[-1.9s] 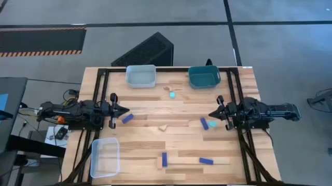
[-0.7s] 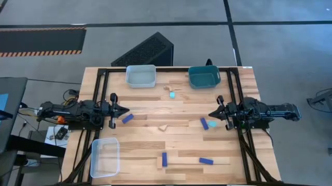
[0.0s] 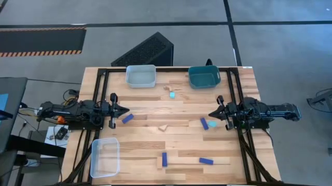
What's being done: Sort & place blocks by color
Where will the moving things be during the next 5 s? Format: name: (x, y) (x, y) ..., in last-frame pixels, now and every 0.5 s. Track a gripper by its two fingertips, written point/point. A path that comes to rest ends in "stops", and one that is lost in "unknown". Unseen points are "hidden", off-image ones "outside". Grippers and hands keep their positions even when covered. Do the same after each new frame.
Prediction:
robot's left gripper: (129, 110)/(129, 110) (129, 108)/(129, 108) (127, 99)/(127, 99) (127, 92)/(128, 95) (134, 88)/(136, 91) (147, 87)/(149, 91) (162, 82)/(164, 87) (167, 83)/(167, 88) (167, 85)/(167, 90) (166, 85)/(166, 87) (166, 85)/(166, 86)
robot's right gripper: (209, 116)/(209, 115) (209, 116)/(209, 115) (212, 111)/(212, 110) (208, 99)/(209, 98) (205, 91)/(206, 91) (201, 94)/(201, 92) (192, 93)/(193, 90) (189, 96)/(191, 93) stops

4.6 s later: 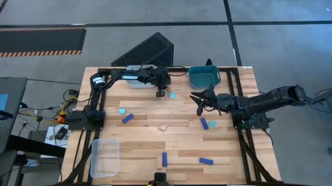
wooden arch block: (168, 88) (163, 81) (158, 75) hidden (141, 73) stops
robot's left gripper: (166, 85)/(166, 87) (166, 84)/(167, 85) (158, 73)/(158, 74) (141, 66)/(142, 67) (138, 72)/(138, 72) (137, 73)/(139, 76) (142, 79)/(145, 82) (149, 94)/(151, 99) (152, 104)/(153, 109) (154, 115)/(153, 121) (155, 119)/(154, 125)
robot's right gripper: (189, 96)/(191, 93) (189, 96)/(191, 93) (189, 97)/(191, 94) (190, 95)/(192, 92) (190, 96)/(192, 92) (190, 95)/(191, 92) (185, 96)/(187, 93) (171, 104)/(173, 100) (175, 111)/(178, 107) (165, 129)/(168, 123) (163, 130)/(164, 122)

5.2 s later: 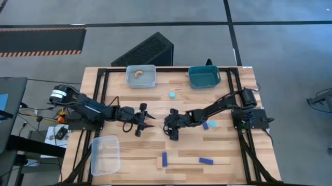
robot's left gripper: (156, 119)/(155, 126) (158, 117)/(157, 125) (158, 117)/(157, 125) (159, 110)/(159, 116) (162, 108)/(162, 113) (159, 99)/(160, 102) (146, 70)/(148, 72) (136, 69)/(140, 72) (142, 72)/(147, 77) (148, 93)/(150, 99) (148, 110)/(148, 117)
robot's right gripper: (164, 132)/(164, 124) (164, 131)/(164, 125) (164, 126)/(164, 124) (162, 115)/(162, 113) (159, 113)/(160, 111) (165, 109)/(165, 108) (176, 105)/(177, 103) (176, 103)/(177, 101) (178, 104)/(179, 102) (177, 106)/(178, 104) (166, 124)/(167, 121)

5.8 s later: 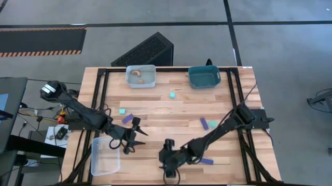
robot's left gripper: (149, 135)/(146, 143) (152, 134)/(149, 143) (152, 133)/(149, 142) (152, 128)/(151, 138) (151, 127)/(150, 136) stops
robot's right gripper: (159, 169)/(159, 154) (157, 170)/(158, 155) (159, 170)/(160, 156) (160, 158)/(162, 146) (162, 158)/(163, 145) (161, 155)/(165, 144) (161, 157)/(165, 144) (162, 157)/(166, 144) (163, 156)/(166, 145) stops

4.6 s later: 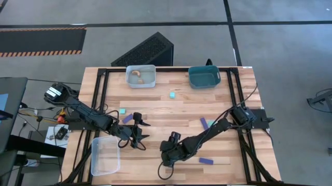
wooden rectangular block: (160, 162) hidden hidden (163, 137) (163, 134) (162, 130) (162, 129) (162, 126) (161, 118) (153, 90) (144, 70)
robot's left gripper: (151, 126)/(150, 135) (151, 126)/(150, 135) (151, 126)/(150, 136) (156, 128)/(155, 137) (163, 130)/(161, 137) (163, 127)/(163, 134) (164, 126)/(164, 130) (164, 121)/(165, 127) (164, 121)/(164, 124) (154, 84)/(156, 86) (141, 69)/(144, 71)
robot's right gripper: (163, 155)/(167, 144) (163, 153)/(166, 142) (164, 152)/(167, 141) (162, 142)/(165, 132) (162, 138)/(165, 129) (162, 136)/(165, 127) (162, 133)/(164, 124) (161, 130)/(164, 122) (160, 128)/(164, 119) (182, 113)/(192, 104) (186, 121)/(195, 112)

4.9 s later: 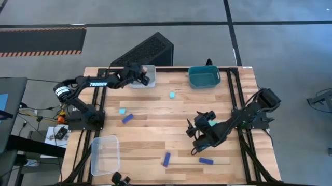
wooden rectangular block: (144, 70) hidden (145, 76) hidden (145, 76) stops
robot's left gripper: (143, 70)/(145, 72) (140, 69)/(145, 72) (148, 65)/(153, 70) (158, 67)/(161, 73) (166, 74)/(168, 81) (168, 79)/(171, 87) (168, 90)/(170, 98) (157, 95)/(160, 102) (156, 92)/(160, 98) stops
robot's right gripper: (186, 118)/(196, 111) (181, 124)/(188, 114) (180, 113)/(187, 104) (192, 108)/(201, 100) (188, 113)/(193, 106) (183, 111)/(184, 110) (182, 109)/(182, 109) (179, 106)/(180, 105) (181, 102)/(181, 102) (182, 102)/(182, 102) (183, 101)/(183, 100)

